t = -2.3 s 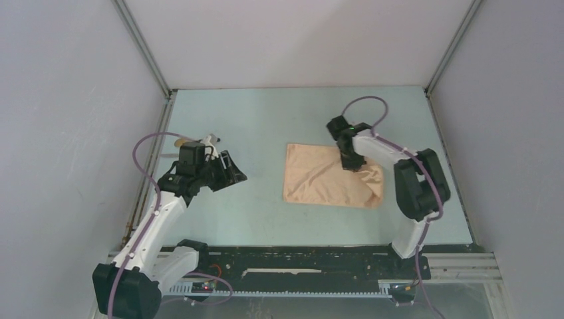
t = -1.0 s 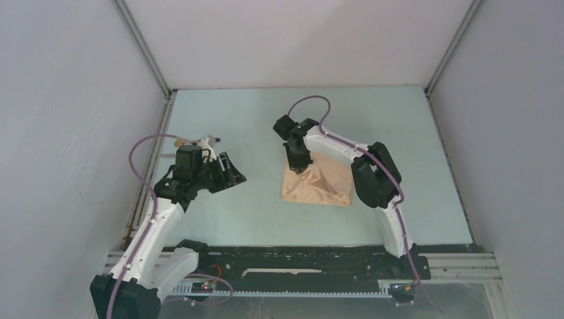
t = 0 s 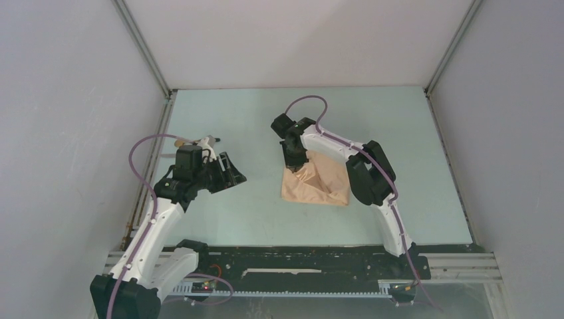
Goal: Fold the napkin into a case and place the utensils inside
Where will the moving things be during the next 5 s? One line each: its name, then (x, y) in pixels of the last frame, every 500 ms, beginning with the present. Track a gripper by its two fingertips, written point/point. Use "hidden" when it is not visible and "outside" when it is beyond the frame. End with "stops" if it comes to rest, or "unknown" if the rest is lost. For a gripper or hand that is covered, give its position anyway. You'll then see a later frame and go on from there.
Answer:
robot's left gripper: (232, 183)/(245, 178) (232, 183)/(245, 178) (233, 183)/(246, 178) (246, 193)/(258, 186) (248, 192)/(260, 186) (249, 193)/(261, 186) (249, 192)/(261, 186) (249, 192)/(261, 185) (249, 192)/(261, 185) (249, 192)/(263, 185) (278, 185)/(292, 182)
robot's right gripper: (295, 170)/(295, 170) (294, 171)/(294, 171) (300, 161)/(317, 162) (308, 157)/(320, 162) (302, 158)/(313, 163) (292, 168)/(303, 172) (281, 178)/(292, 179) (305, 161)/(316, 165) (298, 163)/(307, 167) (285, 185)/(297, 187) (334, 190)/(348, 200)

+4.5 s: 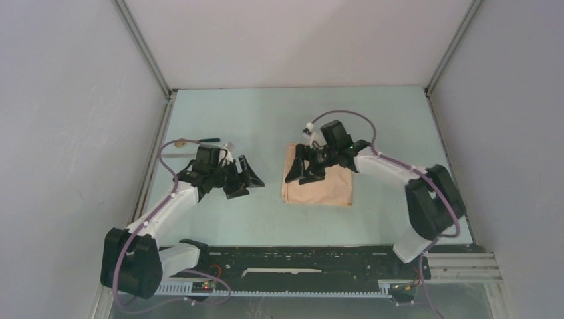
peach cloth napkin: (318, 174) (318, 174) (318, 174) (320, 171) (318, 160) (317, 155) (321, 161) (324, 166) stops
robot's left gripper: (249, 192)/(263, 184) (279, 185)/(293, 183) (280, 191)/(290, 189) (274, 182)/(284, 180) (277, 147)/(294, 142) (270, 154)/(284, 152) (284, 171)/(288, 169) (284, 194)/(296, 187) (292, 190)/(298, 186) stops
robot's right gripper: (287, 180)/(299, 182) (336, 192)/(351, 203) (346, 203)/(355, 213) (350, 199)/(350, 199) (355, 155)/(357, 156) (349, 161)/(364, 167) (343, 184)/(356, 190) (352, 187)/(365, 196) (355, 185)/(362, 192) stops

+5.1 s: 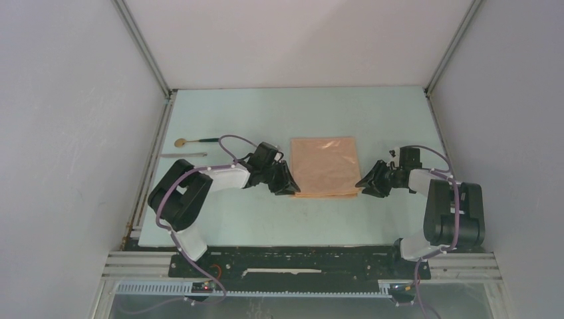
robot's left gripper: (295, 192)/(299, 190) (297, 192)/(298, 192) (294, 195)/(294, 195) (295, 194)/(295, 194) (295, 194)/(295, 194) (295, 194)/(295, 194) (292, 190)/(292, 190) (288, 195)/(288, 195) (288, 195)/(288, 195) (281, 195)/(286, 193) (295, 194)/(295, 194)
robot's right gripper: (357, 185)/(363, 190) (356, 185)/(362, 190) (355, 185)/(360, 191) (353, 188)/(358, 192) (356, 189)/(360, 193) (357, 190)/(358, 191) (357, 190)/(357, 190) (353, 192)/(353, 192) (353, 193)/(354, 193) (351, 188)/(358, 193) (340, 183)/(348, 192)

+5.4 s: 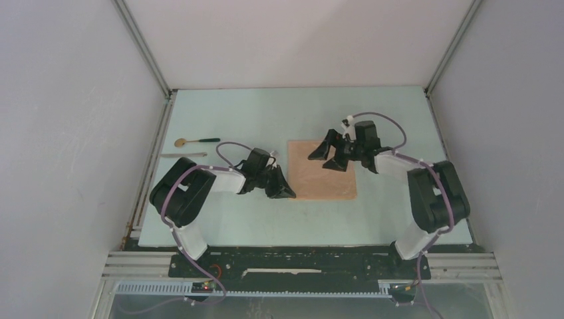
robot's left gripper: (295, 195)/(295, 195) (294, 195)/(294, 195) (294, 195)/(294, 195) (294, 195)/(294, 195) (293, 196)/(295, 194) (302, 169)/(304, 167) (294, 190)/(295, 188) (294, 189)/(295, 188) (294, 189)/(295, 188) (291, 184)/(297, 179) (280, 187)/(290, 181)
robot's right gripper: (309, 158)/(322, 166) (276, 152)/(284, 162) (275, 143)/(282, 154) (275, 131)/(283, 143) (281, 111)/(290, 121) (305, 122)/(315, 134) (307, 132)/(317, 144) (319, 132)/(326, 144) (328, 126)/(333, 139) (360, 117)/(370, 131) (349, 185)/(356, 189)

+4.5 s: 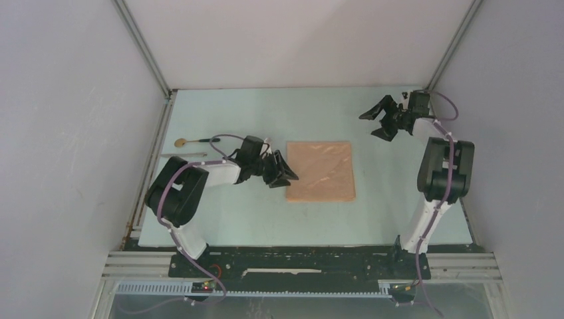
robot's left gripper: (291, 183)/(298, 178) (279, 189)/(289, 183) (284, 198)/(289, 195) (286, 197)/(289, 196) (286, 197)/(289, 196) stops
robot's right gripper: (359, 118)/(370, 132) (350, 187)/(357, 191) (351, 189)/(356, 192) stops

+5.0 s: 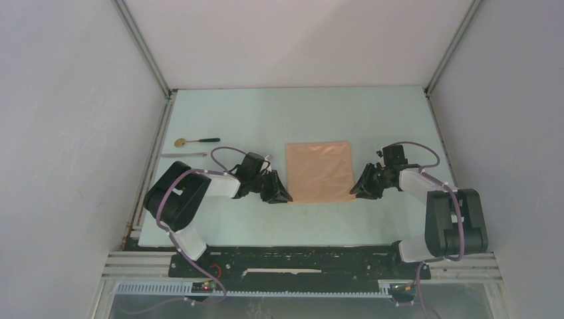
robot's left gripper: (289, 200)/(292, 199) (289, 201)/(292, 199) (282, 202)/(290, 198) (277, 201)/(287, 197) (277, 202)/(287, 198) (283, 198)/(289, 196) (287, 201)/(290, 200) stops
robot's right gripper: (351, 192)/(356, 195) (351, 192)/(353, 193) (349, 190)/(349, 190) (347, 190)/(350, 192) (349, 193)/(349, 193) (336, 181)/(336, 181) (314, 162)/(314, 162) (299, 154)/(299, 154) (295, 150)/(295, 150) stops

